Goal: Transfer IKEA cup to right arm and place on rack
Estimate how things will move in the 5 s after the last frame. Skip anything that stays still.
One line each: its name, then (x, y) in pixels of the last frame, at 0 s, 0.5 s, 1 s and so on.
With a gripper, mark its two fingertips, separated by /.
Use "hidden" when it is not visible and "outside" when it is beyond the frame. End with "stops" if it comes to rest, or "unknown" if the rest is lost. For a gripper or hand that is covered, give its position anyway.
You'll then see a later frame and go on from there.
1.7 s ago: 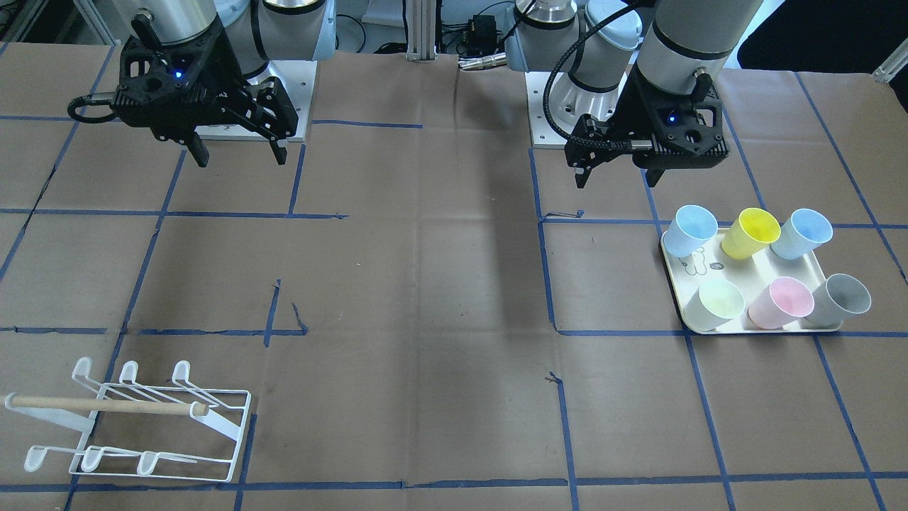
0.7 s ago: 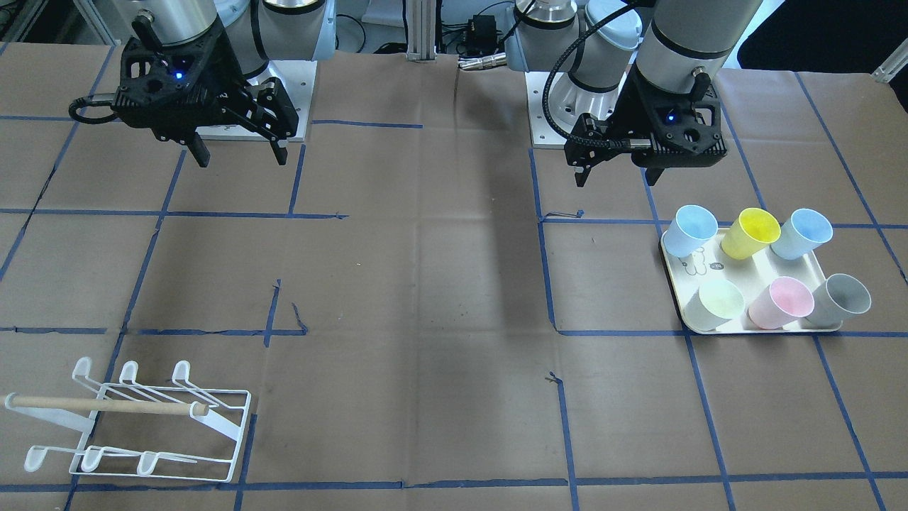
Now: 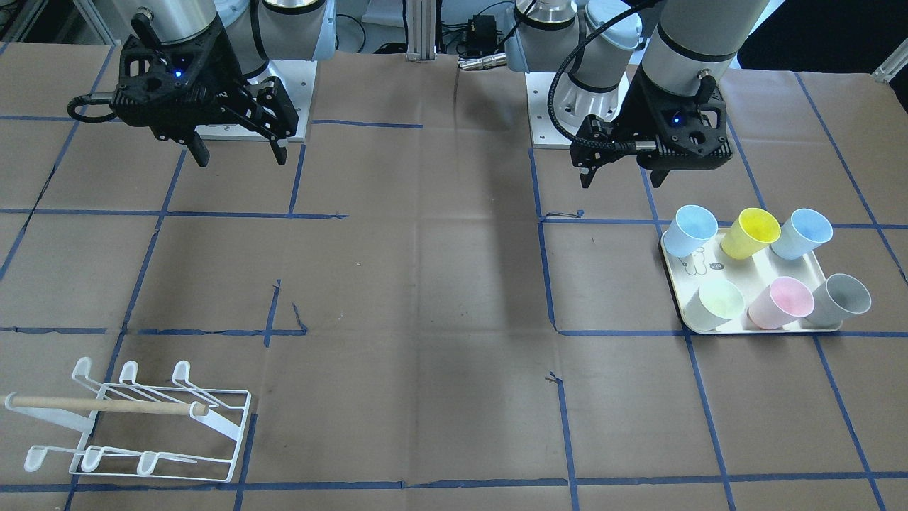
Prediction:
white plastic cup: (714, 304) (714, 304) (714, 304) (714, 304) (714, 304) (714, 304) (714, 304) (716, 305) (701, 296) (677, 281) (653, 267)
robot's left gripper: (650, 183)/(587, 184) (716, 194)/(653, 194) (787, 209)/(725, 206) (789, 251)/(730, 249) (753, 288)/(699, 286) (724, 300)/(675, 299) (710, 296)/(666, 296) (706, 297)/(683, 297) (713, 296)/(712, 296) (729, 281)/(727, 281) (648, 253)/(645, 253)
robot's right gripper: (281, 159)/(210, 162) (281, 159)/(210, 161) (281, 159)/(210, 161) (281, 158)/(210, 161) (281, 159)/(210, 161) (281, 160)/(211, 163) (282, 160)/(212, 163) (285, 161)/(215, 163) (285, 166)/(215, 169) (293, 200)/(220, 208) (340, 200)/(270, 226)

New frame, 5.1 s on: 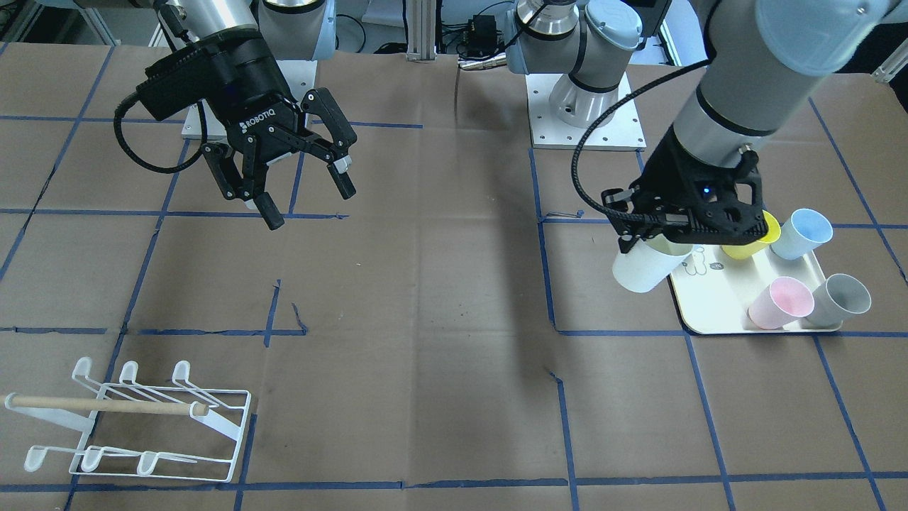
white plastic cup: (648, 264) (578, 261) (520, 256) (489, 246) (465, 231) (445, 211) (437, 203) stops
robot's left gripper: (628, 248)/(625, 248) (545, 240)/(543, 239) (497, 234)/(495, 233) (471, 234)/(469, 233) (440, 197)/(439, 195) (425, 181)/(423, 179) stops
robot's right gripper: (347, 198)/(281, 226) (341, 187)/(306, 216) (327, 163)/(330, 194) (322, 157)/(343, 183) (353, 164)/(369, 184) (386, 185)/(391, 201) (391, 192)/(391, 209) (402, 193)/(399, 208) (416, 195)/(410, 209) (409, 210)/(404, 221) (416, 213)/(411, 223)

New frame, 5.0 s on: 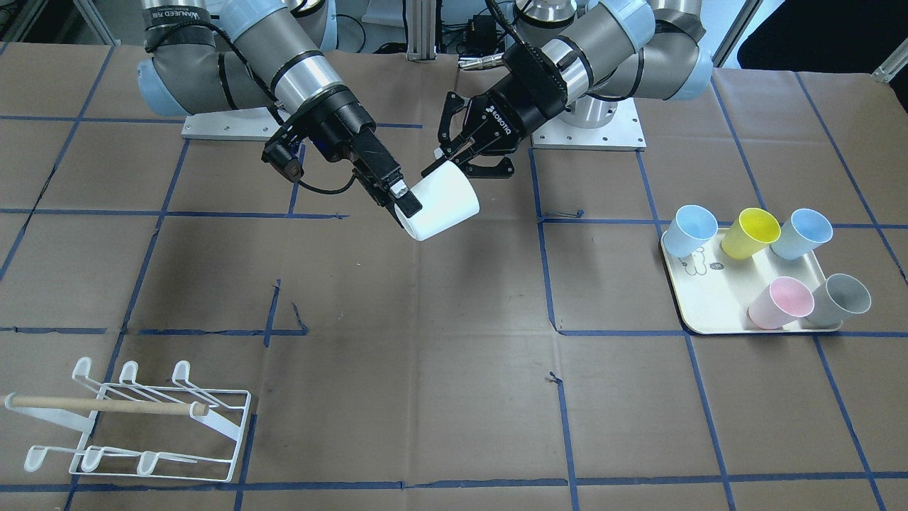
white plastic cup: (437, 203) (438, 203) (438, 203) (439, 202) (440, 199) (411, 225) (374, 260) (322, 301) (215, 368) (108, 434) (101, 452)
robot's left gripper: (424, 181)/(423, 179) (424, 181)/(423, 179) (424, 181)/(423, 179) (424, 180)/(423, 178) (431, 187)/(420, 173) (460, 202)/(417, 148) (515, 217)/(468, 167) (573, 244)/(521, 210) (633, 223)/(577, 217) (657, 177)/(595, 180) (676, 166)/(612, 168)
robot's right gripper: (415, 212)/(410, 222) (431, 215)/(423, 224) (433, 215)/(425, 224) (438, 218)/(431, 225) (439, 217)/(432, 224) (438, 219)/(431, 226) (408, 251)/(403, 258) (329, 313)/(319, 323) (230, 378)/(197, 386) (128, 444)/(72, 448) (112, 481)/(51, 484)

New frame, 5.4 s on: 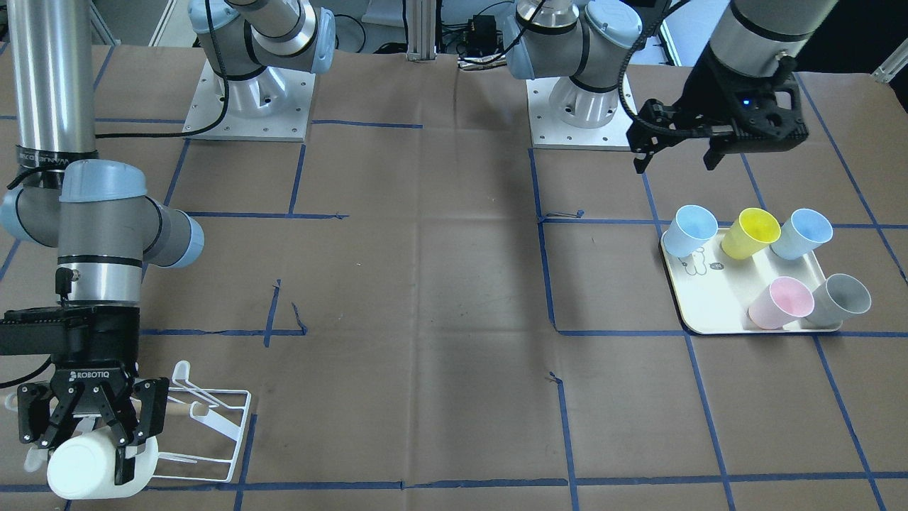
white plastic cup: (101, 463) (122, 468) (139, 470) (155, 472) stops
light blue plastic cup: (690, 231) (690, 231) (690, 231) (690, 231) (689, 232) (702, 236) (730, 243) (741, 252) (680, 268) (619, 285) (565, 275)
robot's left gripper: (734, 163)/(673, 165) (752, 153)/(701, 153) (730, 180)/(684, 178) (702, 214)/(659, 211) (701, 223)/(660, 220) (693, 224)/(675, 223) (700, 231)/(698, 231) (746, 234)/(745, 234) (730, 254)/(728, 254) (617, 258)/(616, 257) (553, 242)/(551, 241)
robot's right gripper: (123, 484)/(64, 487) (138, 487)/(82, 489) (154, 482)/(82, 485) (157, 472)/(74, 479) (144, 422)/(50, 432) (192, 324)/(104, 342) (228, 207)/(174, 240) (269, 190)/(244, 225) (300, 197)/(299, 225) (308, 193)/(320, 218) (303, 195)/(318, 219)

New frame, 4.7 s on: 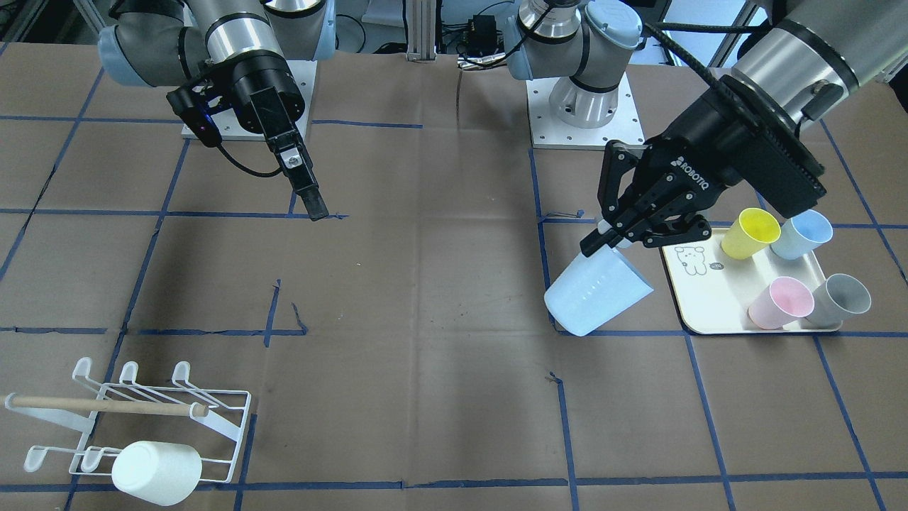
light blue plastic cup: (597, 291) (547, 266) (497, 242) (447, 217) (435, 209) (428, 204) stops
robot's left gripper: (588, 254)/(586, 253) (537, 240)/(536, 238) (478, 225)/(477, 224) (438, 189)/(437, 187) (431, 178)/(430, 177) (422, 174)/(422, 173) (422, 174)/(421, 172) (422, 173)/(421, 172) (422, 173)/(421, 172) (425, 175)/(421, 170) (445, 192)/(416, 154)
robot's right gripper: (306, 192)/(321, 217) (303, 200)/(318, 222) (317, 214)/(330, 227) (344, 215)/(351, 224) (372, 218)/(375, 223) (396, 212)/(395, 217) (414, 208)/(410, 213) (428, 213)/(421, 218) stops

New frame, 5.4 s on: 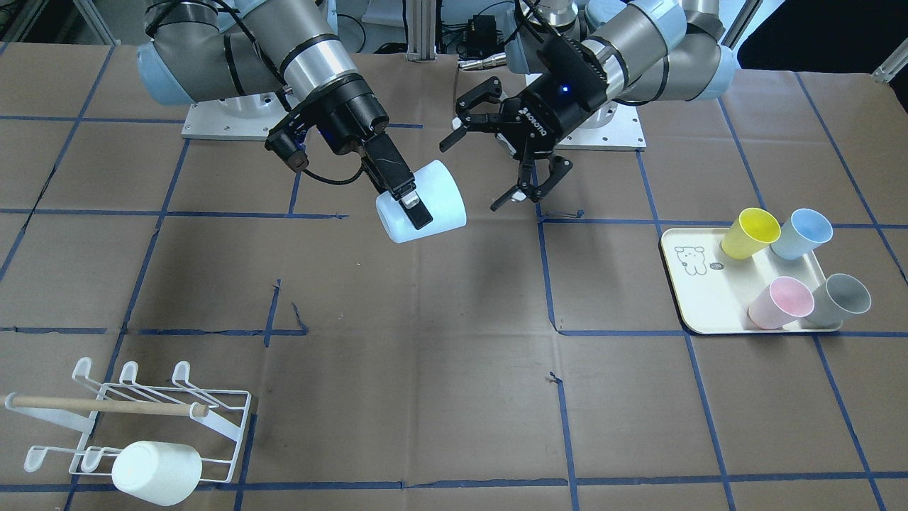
light blue plastic cup: (421, 203) (355, 262) (260, 315) (145, 363) (61, 405) (43, 434) (25, 463) (27, 474) (49, 466) (59, 463) (62, 463)
robot's left gripper: (485, 205)/(439, 150) (564, 234)/(510, 183) (626, 283)/(566, 257) (654, 234)/(592, 231) (650, 176)/(588, 176) (649, 175)/(587, 177) (652, 186)/(589, 189) stops
robot's right gripper: (428, 223)/(423, 227) (373, 278)/(373, 282) (261, 346)/(257, 352) (122, 405)/(99, 412) (23, 432)/outside outside outside (20, 501)/outside (38, 483)/outside (42, 475)/outside (27, 445)/outside

